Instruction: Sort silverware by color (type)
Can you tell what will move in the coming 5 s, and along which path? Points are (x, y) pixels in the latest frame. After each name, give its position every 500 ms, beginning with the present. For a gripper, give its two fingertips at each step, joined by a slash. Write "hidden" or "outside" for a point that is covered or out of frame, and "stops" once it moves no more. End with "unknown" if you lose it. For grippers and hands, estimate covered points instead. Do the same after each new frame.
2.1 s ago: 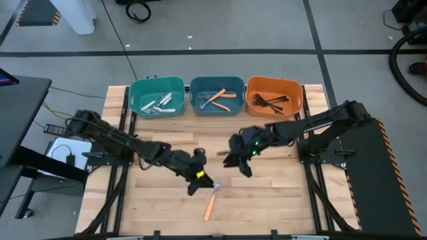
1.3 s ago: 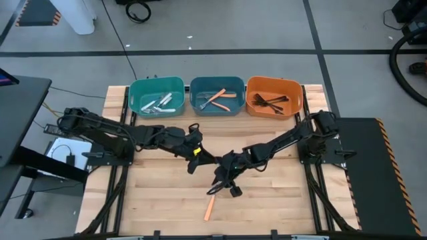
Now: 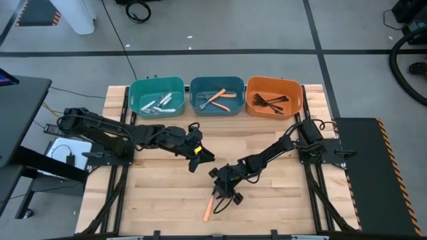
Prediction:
orange-handled fork: (211, 202) (211, 201) (208, 194) (217, 184) (226, 168) (224, 136) (223, 103) (222, 86) (221, 92) (220, 98) (219, 101)
robot's left gripper: (214, 155)/(215, 159) (214, 154)/(215, 157) (214, 154)/(215, 157) (214, 150)/(215, 153) (216, 128)/(217, 130) (216, 106)/(217, 108) (212, 91)/(214, 93) (210, 87)/(212, 88) (195, 86)/(196, 88) (146, 94)/(147, 97) (134, 109)/(136, 113)
robot's right gripper: (217, 199)/(213, 195) (215, 196)/(211, 192) (216, 191)/(215, 187) (218, 187)/(218, 186) (233, 169)/(233, 169) (238, 128)/(238, 128) (230, 95)/(230, 95) (226, 89)/(227, 88) (227, 88)/(228, 86) (241, 78)/(242, 77) (257, 87)/(258, 86)

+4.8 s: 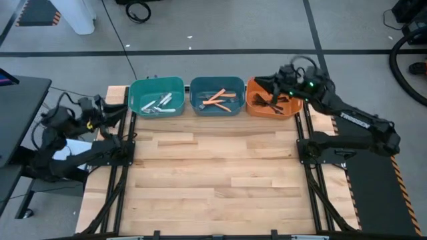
robot's left gripper: (129, 103)/(130, 107) (148, 111)/(150, 114) (163, 117)/(164, 120) stops
robot's right gripper: (254, 78)/(255, 77) (255, 104)/(255, 103) (255, 118)/(254, 117) (255, 127)/(255, 125) (255, 131)/(255, 130) (255, 128)/(256, 126) (266, 125)/(266, 123) (274, 124)/(274, 122) (281, 121)/(280, 119) stops

